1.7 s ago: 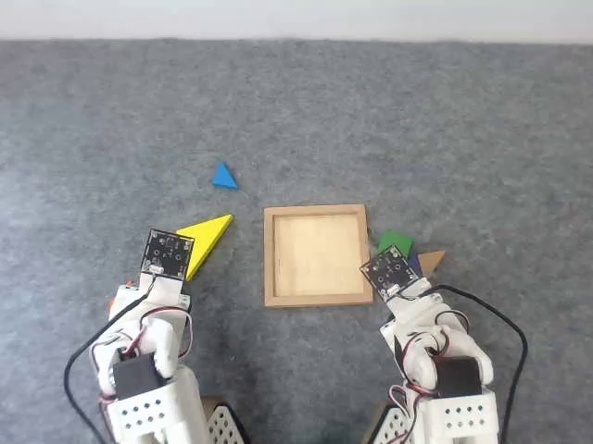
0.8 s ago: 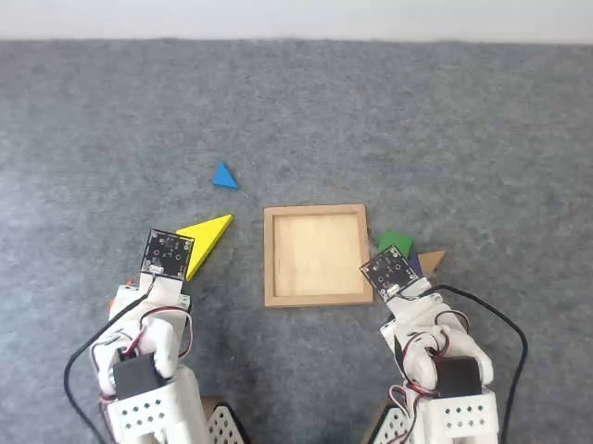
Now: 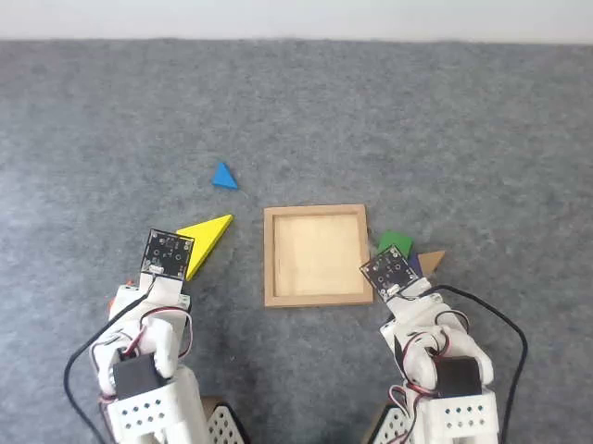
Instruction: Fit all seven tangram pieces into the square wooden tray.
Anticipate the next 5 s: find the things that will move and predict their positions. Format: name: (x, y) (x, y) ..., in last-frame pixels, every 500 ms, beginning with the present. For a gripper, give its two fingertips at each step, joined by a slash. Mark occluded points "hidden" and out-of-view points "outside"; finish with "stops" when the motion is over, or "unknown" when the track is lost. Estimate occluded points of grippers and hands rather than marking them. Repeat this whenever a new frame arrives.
large yellow triangle: (199, 241) (199, 241) (199, 241) (199, 241) (199, 241) (199, 241) (199, 241) (199, 241) (199, 241) (203, 245) (210, 252)
left gripper: (159, 289)/(169, 290) (160, 290)/(169, 292) (160, 291)/(169, 293) (149, 283)/(162, 285) (127, 269)/(148, 271) (121, 252)/(155, 257) (145, 232)/(202, 249) (167, 221)/(221, 245) (175, 225)/(220, 256) (181, 234)/(217, 267) (187, 241)/(218, 272)
right gripper: (394, 303)/(402, 298) (394, 303)/(402, 298) (394, 303)/(402, 298) (394, 303)/(402, 298) (394, 303)/(402, 298) (399, 301)/(414, 287) (412, 293)/(445, 257) (398, 277)/(432, 251) (393, 273)/(426, 251) stops

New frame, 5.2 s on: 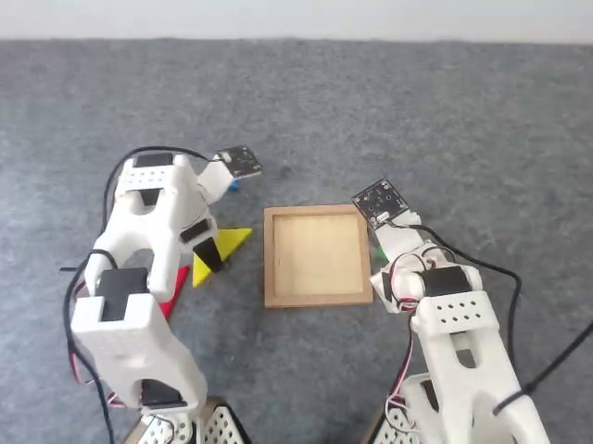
large yellow triangle: (213, 249) (212, 241) (212, 241) (213, 241) (212, 238) (206, 209) (203, 201) stops
left gripper: (192, 231)/(218, 272) (193, 209)/(206, 245) (183, 255)/(249, 250) (190, 263)/(252, 247) (199, 271)/(253, 247) (190, 231)/(244, 214) (174, 214)/(233, 185) (158, 192)/(206, 151) (176, 199)/(222, 166) (184, 203)/(231, 182) (191, 209)/(241, 201)

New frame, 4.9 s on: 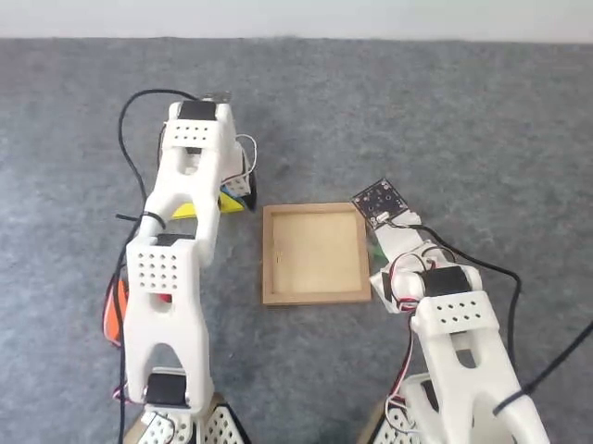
large yellow triangle: (203, 201) (203, 201) (206, 204) (213, 223) (221, 251) (224, 252) (232, 256) (234, 258) (231, 257) (229, 252) (230, 247)
left gripper: (200, 213)/(253, 210) (154, 195)/(196, 165) (168, 201)/(208, 174) (183, 214)/(226, 200) (199, 220)/(247, 222) (205, 224)/(255, 219) (206, 258)/(255, 242) (214, 265)/(261, 250) (213, 264)/(260, 255) (209, 243)/(257, 255) (212, 237)/(261, 241)

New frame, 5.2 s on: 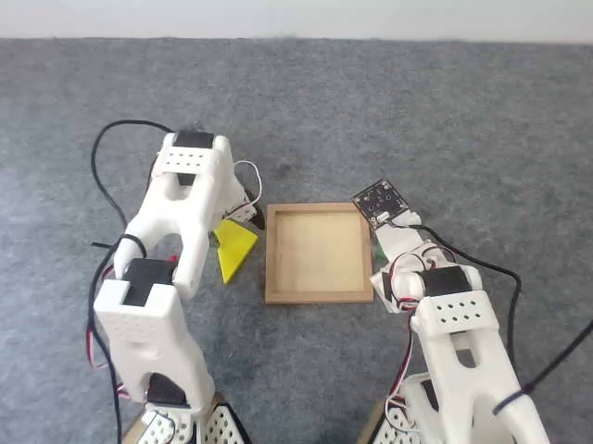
left gripper: (214, 246)/(264, 228) (202, 248)/(252, 238) (214, 250)/(268, 243) (214, 251)/(265, 241) (213, 252)/(263, 239) (214, 253)/(263, 239) (218, 253)/(270, 245) (220, 254)/(274, 243) (221, 254)/(274, 236) (220, 252)/(273, 233) (218, 250)/(270, 230)

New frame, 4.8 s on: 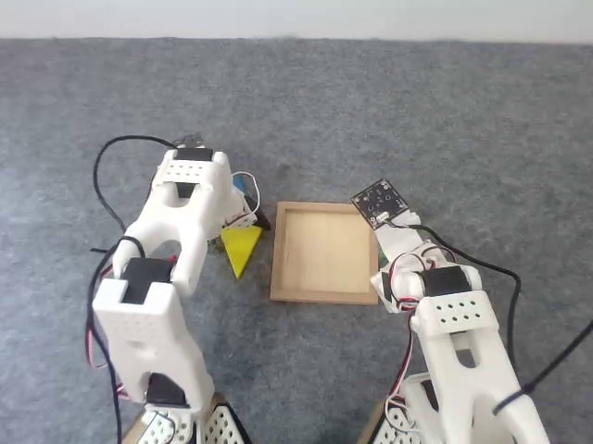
left gripper: (217, 252)/(270, 229) (219, 248)/(271, 230) (223, 245)/(271, 230) (222, 246)/(270, 233) (206, 247)/(257, 238) (181, 246)/(236, 243) (156, 246)/(215, 249) (158, 239)/(207, 268) (192, 220)/(215, 270) (220, 216)/(225, 270) (226, 220)/(227, 273)

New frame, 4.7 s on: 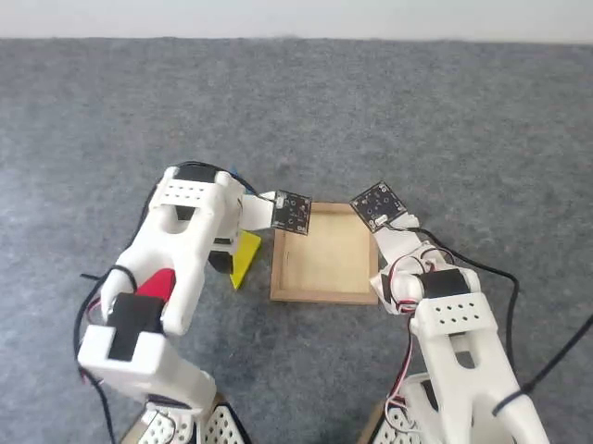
large yellow triangle: (235, 248) (235, 248) (235, 248) (235, 248) (233, 247) (232, 246) (232, 246) (232, 246) (229, 250) (232, 284) (236, 326)
left gripper: (227, 220)/(228, 274) (226, 219)/(226, 273) (224, 218)/(225, 272) (223, 217)/(225, 270) (219, 213)/(233, 258) (216, 209)/(240, 247) (211, 196)/(258, 212) (215, 206)/(242, 210) (205, 219)/(223, 222) (203, 259)/(217, 267) (205, 306)/(213, 320)
right gripper: (392, 277)/(424, 255) (392, 277)/(424, 255) (392, 277)/(424, 254) (392, 277)/(423, 253) (392, 277)/(423, 253) (392, 277)/(423, 253) (392, 277)/(423, 253) (394, 276)/(426, 254) (411, 270)/(447, 253) (416, 268)/(453, 253) (416, 267)/(454, 253)

